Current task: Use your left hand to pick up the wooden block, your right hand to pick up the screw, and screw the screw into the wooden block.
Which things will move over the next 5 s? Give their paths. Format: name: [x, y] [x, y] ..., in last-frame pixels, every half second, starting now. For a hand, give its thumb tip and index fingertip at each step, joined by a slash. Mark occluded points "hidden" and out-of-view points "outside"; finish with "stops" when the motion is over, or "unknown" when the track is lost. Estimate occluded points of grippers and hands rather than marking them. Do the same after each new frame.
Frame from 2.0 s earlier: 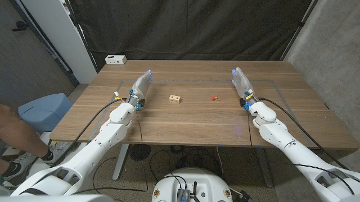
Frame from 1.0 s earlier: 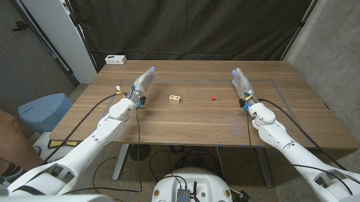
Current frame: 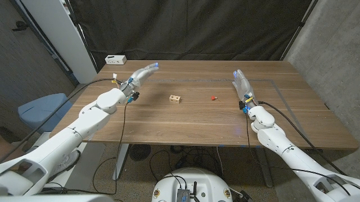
left robot hand: [154, 72]/[156, 65] [161, 70]/[159, 63] [163, 71]/[163, 62] [164, 75]/[166, 65] [165, 79]/[169, 68] [166, 83]/[171, 72] [168, 87]/[173, 76] [170, 90]/[175, 79] [171, 93]/[176, 82] [172, 97]/[177, 86] [172, 99]/[177, 88]
right robot hand: [233, 82]/[235, 73] [233, 81]/[235, 72] [233, 81]/[236, 72] [234, 82]/[236, 73] [234, 83]/[237, 73] [234, 83]/[237, 74] [235, 84]/[238, 74] [236, 85]/[239, 75] [237, 86]/[240, 76] stops

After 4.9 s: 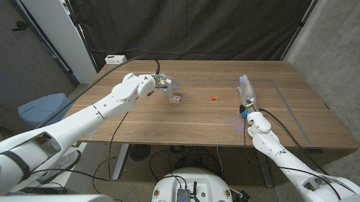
left robot hand: [172, 99]/[177, 88] [172, 100]/[177, 88] [172, 101]/[177, 89] [172, 102]/[178, 90] [173, 102]/[178, 91] [173, 103]/[177, 92] [174, 103]/[178, 93] [174, 103]/[178, 94] stops

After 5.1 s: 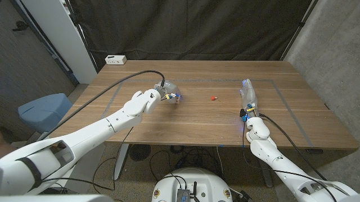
wooden block with holes: [175, 99] [175, 99] [175, 99] [176, 96] [178, 91] [181, 86] [183, 83] [186, 81] [188, 79] [189, 78] [189, 76]
left robot hand: [174, 103]/[179, 96] [174, 103]/[178, 96] [174, 102]/[178, 96] [174, 100]/[179, 93] [176, 96]/[180, 89] [178, 91]/[181, 83] [181, 88]/[183, 80] [185, 85]/[185, 78] [187, 83]/[186, 77] [188, 81]/[186, 75] [188, 80]/[187, 73]
right robot hand: [240, 90]/[244, 82] [241, 91]/[245, 82] [241, 91]/[245, 82] [241, 91]/[245, 82] [242, 89]/[245, 80] [242, 87]/[244, 78] [241, 85]/[242, 76] [240, 82]/[238, 73] [236, 79]/[235, 71] [230, 76]/[233, 70] [226, 76]/[230, 70]

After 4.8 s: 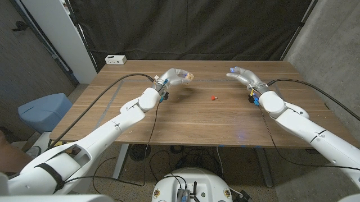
wooden block with holes: [190, 77] [189, 75] [188, 73] [185, 72] [182, 71] [182, 70] [183, 70] stops
left robot hand: [188, 80]/[187, 74] [188, 79]/[187, 72] [187, 77]/[186, 71] [184, 76]/[183, 69] [182, 75]/[180, 68] [181, 74]/[179, 68] [182, 74]/[180, 69] stops
right robot hand: [227, 75]/[231, 70] [225, 77]/[229, 70] [222, 80]/[227, 71] [220, 83]/[223, 73] [218, 86]/[219, 75] [217, 89]/[216, 78] [216, 93]/[214, 81] [216, 95]/[213, 84] [215, 97]/[212, 86] [215, 99]/[211, 89] [214, 100]/[210, 90]

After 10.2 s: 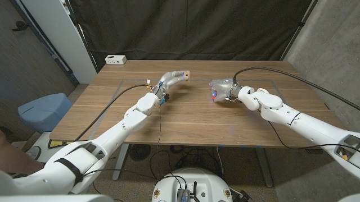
wooden block with holes: [187, 75] [188, 76] [191, 75] [195, 75] [199, 75] [202, 76] [206, 77] [209, 78] [211, 78] [214, 79] [216, 80]
red-headed screw: [215, 98] [215, 95] [217, 91] [219, 89] [221, 85] [223, 82] [223, 78] [223, 74] [224, 70] [226, 66] [228, 63]
left robot hand: [186, 79]/[184, 74] [188, 79]/[185, 74] [191, 78]/[188, 73] [195, 78]/[192, 73] [199, 79]/[196, 74] [202, 80]/[199, 75] [206, 81]/[203, 76] [209, 82]/[206, 76] [211, 82]/[208, 77] [214, 82]/[211, 77] [216, 83]/[213, 78]
right robot hand: [215, 101]/[214, 95] [215, 99]/[215, 92] [217, 96]/[217, 88] [219, 92]/[220, 85] [220, 89]/[223, 82] [220, 85]/[224, 79] [220, 81]/[226, 75] [220, 77]/[226, 72] [220, 72]/[226, 69] [222, 68]/[227, 66] [224, 66]/[229, 63]

